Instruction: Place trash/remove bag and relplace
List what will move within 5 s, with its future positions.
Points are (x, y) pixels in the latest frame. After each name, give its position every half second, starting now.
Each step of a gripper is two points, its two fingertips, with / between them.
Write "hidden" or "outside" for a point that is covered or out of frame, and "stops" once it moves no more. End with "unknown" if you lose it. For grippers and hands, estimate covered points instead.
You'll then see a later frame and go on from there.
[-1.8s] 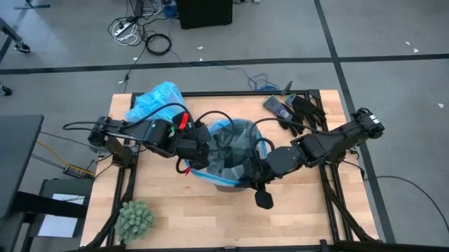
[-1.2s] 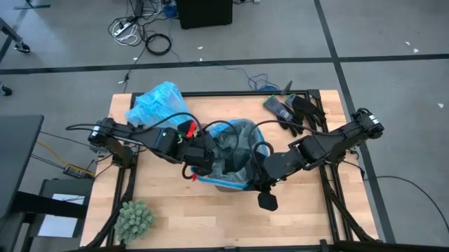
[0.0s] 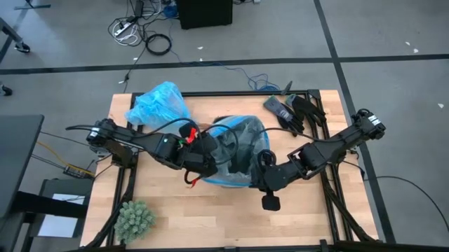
gray trash bin: (234, 151) (236, 149) (237, 148) (237, 147) (237, 147) (237, 147) (237, 147) (239, 146) (242, 146) (244, 145) (247, 145)
translucent blue bin liner: (235, 152) (239, 150) (240, 149) (239, 149) (239, 150) (239, 150) (239, 150) (240, 146) (243, 141) (245, 138) (248, 139)
robot's left gripper: (211, 143)/(212, 144) (211, 141)/(212, 142) (212, 140)/(212, 141) (211, 139)/(212, 140) (211, 136)/(212, 137) (211, 136)/(212, 137) (211, 136)/(212, 137) (211, 135)/(212, 136) (210, 130)/(211, 130) (208, 128)/(209, 129) (209, 126)/(209, 127)
robot's right gripper: (252, 184)/(252, 184) (254, 186)/(254, 186) (254, 200)/(252, 189) (263, 193)/(260, 184) (247, 138)/(247, 129) (233, 128)/(232, 119) (227, 116)/(226, 112) (227, 109)/(227, 109) (221, 104)/(221, 104) (227, 100)/(227, 100) (233, 104)/(233, 104)

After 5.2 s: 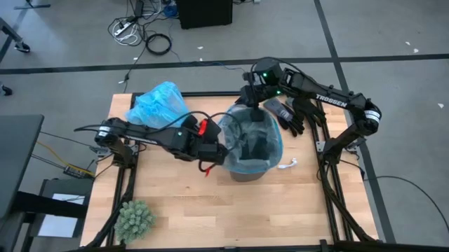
gray trash bin: (250, 146) (253, 146) (253, 146) (253, 146) (248, 145) (243, 143) stops
translucent blue bin liner: (250, 139) (253, 139) (253, 139) (253, 139) (248, 139) (243, 139) (245, 139) (245, 140) (244, 141) (243, 142) (240, 142)
robot's left gripper: (213, 130)/(214, 131) (216, 135)/(216, 135) (216, 133)/(216, 134) (216, 133)/(216, 134) (215, 133)/(216, 134) (204, 127)/(205, 128) (200, 124)/(201, 124) (210, 135)/(210, 136) (211, 136)/(212, 136) (216, 139)/(217, 140) (213, 139)/(214, 140)
robot's right gripper: (235, 102)/(235, 102) (249, 94)/(249, 92) (271, 103)/(271, 103) (274, 119)/(274, 119) (261, 131)/(261, 131) (256, 137)/(256, 137) (265, 121)/(265, 121) (276, 139)/(276, 139) (274, 163)/(274, 163) (260, 170)/(260, 170) (261, 172)/(261, 172)

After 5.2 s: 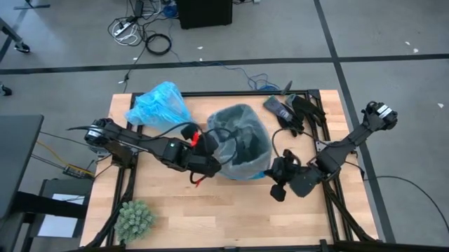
robot's left gripper: (213, 141)/(213, 141) (218, 141)/(218, 141) (218, 142)/(220, 144) (197, 132)/(207, 144) (182, 134)/(193, 142) (184, 151)/(194, 158) (194, 147)/(204, 152) (198, 156)/(203, 156) (212, 168)/(217, 171) (214, 150)/(220, 150) (209, 142)/(214, 141)
robot's right gripper: (263, 174)/(263, 174) (258, 177)/(258, 177) (262, 174)/(262, 174) (261, 177)/(261, 177) (252, 175)/(252, 175) (250, 175)/(250, 175) (252, 177)/(252, 177) (270, 151)/(270, 151) (288, 131)/(288, 131) (291, 134)/(291, 134) (291, 138)/(291, 138)

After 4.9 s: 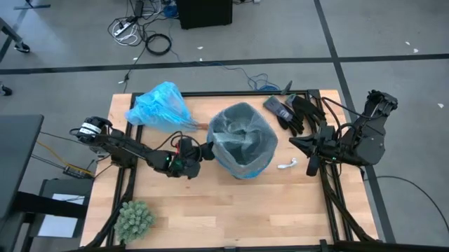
translucent blue bin liner: (243, 141) (244, 141) (247, 142) (247, 144) (246, 146) (248, 148) (250, 150) (248, 149) (247, 148) (246, 148) (243, 147)
robot's left gripper: (210, 143)/(214, 143) (211, 136)/(215, 136) (217, 132)/(221, 132) (217, 134)/(221, 134) (216, 136)/(220, 137) (218, 139)/(222, 141) (223, 150)/(227, 153) (224, 148)/(227, 153) (215, 141)/(218, 147) (206, 140)/(209, 146) (196, 123)/(200, 130)
robot's right gripper: (291, 138)/(291, 138) (287, 148)/(287, 148) (278, 149)/(278, 149) (269, 157)/(269, 157) (268, 164)/(268, 164) (288, 151)/(288, 151) (279, 139)/(279, 139) (253, 141)/(253, 141) (242, 147)/(242, 147) (237, 149)/(237, 149) (236, 147)/(236, 147)

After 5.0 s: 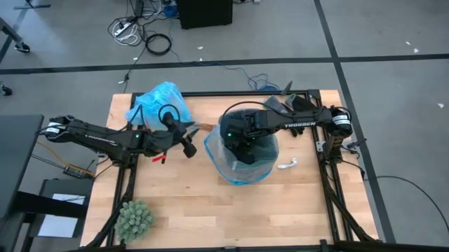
robot's left gripper: (196, 123)/(200, 130) (199, 126)/(203, 132) (207, 136)/(211, 142) (215, 143)/(219, 149) (217, 141)/(220, 148) (217, 143)/(220, 150) (217, 143)/(220, 150) (212, 134)/(216, 141) (209, 139)/(213, 145) stops
robot's right gripper: (236, 147)/(236, 147) (237, 150)/(237, 150) (236, 148)/(236, 148) (236, 147)/(236, 147) (237, 143)/(237, 143) (232, 147)/(232, 143) (233, 141)/(233, 135) (238, 127)/(240, 120) (244, 118)/(246, 112) (276, 105)/(280, 100) (284, 130)/(288, 126)

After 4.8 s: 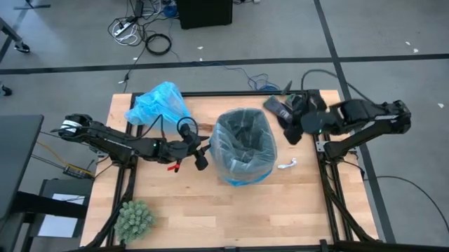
white paper scrap: (288, 165) (288, 165) (288, 165) (288, 165) (288, 165) (288, 165) (288, 165) (286, 165) (285, 163) (288, 155) (291, 140)
robot's left gripper: (210, 138)/(213, 144) (203, 132)/(207, 139) (200, 136)/(203, 142) (193, 122)/(196, 128) (181, 120)/(186, 126) (183, 127)/(188, 132) (185, 129)/(190, 134) (187, 128)/(191, 133) (186, 128)/(190, 133) (180, 123)/(185, 126) (178, 120)/(184, 127)
robot's right gripper: (285, 117)/(289, 112) (285, 154)/(288, 149) (294, 168)/(296, 163) (290, 175)/(292, 172) (288, 173)/(289, 170) (290, 171)/(291, 167) (290, 168)/(291, 165) (285, 166)/(286, 163) (284, 167)/(284, 167) (289, 157)/(289, 157) (288, 145)/(288, 145)

